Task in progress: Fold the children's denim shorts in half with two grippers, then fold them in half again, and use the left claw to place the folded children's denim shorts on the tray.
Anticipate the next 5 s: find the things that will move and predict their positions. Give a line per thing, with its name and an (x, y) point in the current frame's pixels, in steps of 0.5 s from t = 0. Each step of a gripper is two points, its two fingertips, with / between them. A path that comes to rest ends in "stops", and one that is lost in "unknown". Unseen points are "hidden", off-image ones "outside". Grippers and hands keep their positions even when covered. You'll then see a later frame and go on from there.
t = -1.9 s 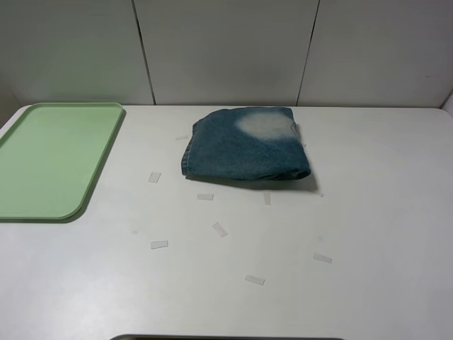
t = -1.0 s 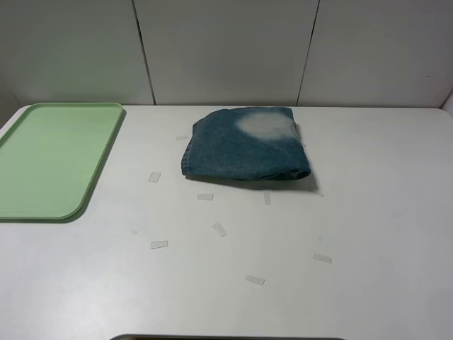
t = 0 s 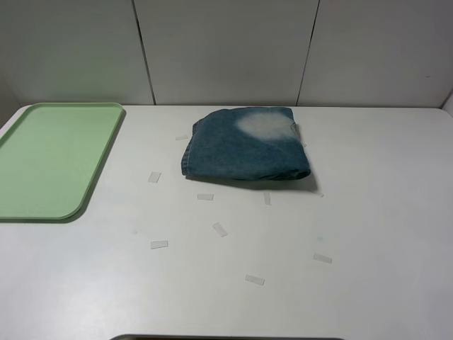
left black gripper: outside outside outside outside outside outside (110, 145)/(69, 166) (138, 142)/(101, 165) (164, 135)/(132, 163) (176, 136)/(146, 160) (185, 139)/(156, 157)

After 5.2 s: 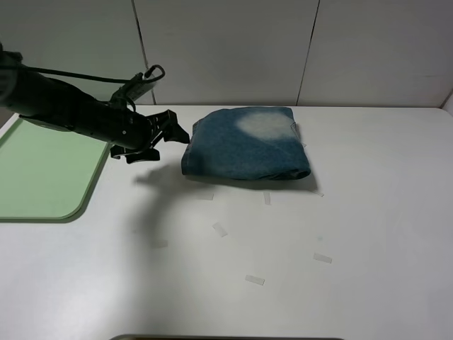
folded blue denim shorts: (246, 145) (246, 145) (258, 144) (265, 144) (264, 146) (245, 148) (193, 151) (141, 154) (96, 148) (62, 138) (50, 140)
left black gripper: (189, 140)/(160, 156) (214, 141)/(186, 155) (236, 139)/(212, 152) (241, 139)/(223, 150) (233, 142)/(225, 149) (211, 142)/(208, 146) (161, 137)/(158, 140) (111, 131)/(108, 134) (68, 121)/(64, 124) (28, 116)/(24, 118) (16, 119)/(12, 122)

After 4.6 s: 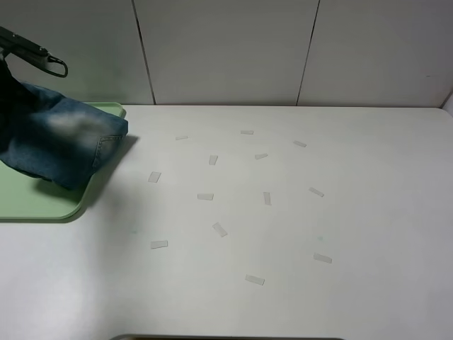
folded blue denim shorts: (55, 136) (49, 141) (43, 145) (41, 148) (40, 150) stops
left black gripper: (20, 115)/(16, 118) (15, 121)/(11, 123) (12, 125)/(8, 128) (14, 126)/(4, 131) (21, 123)/(0, 130) (23, 101)/(0, 106) (18, 62)/(0, 69) outside outside outside outside

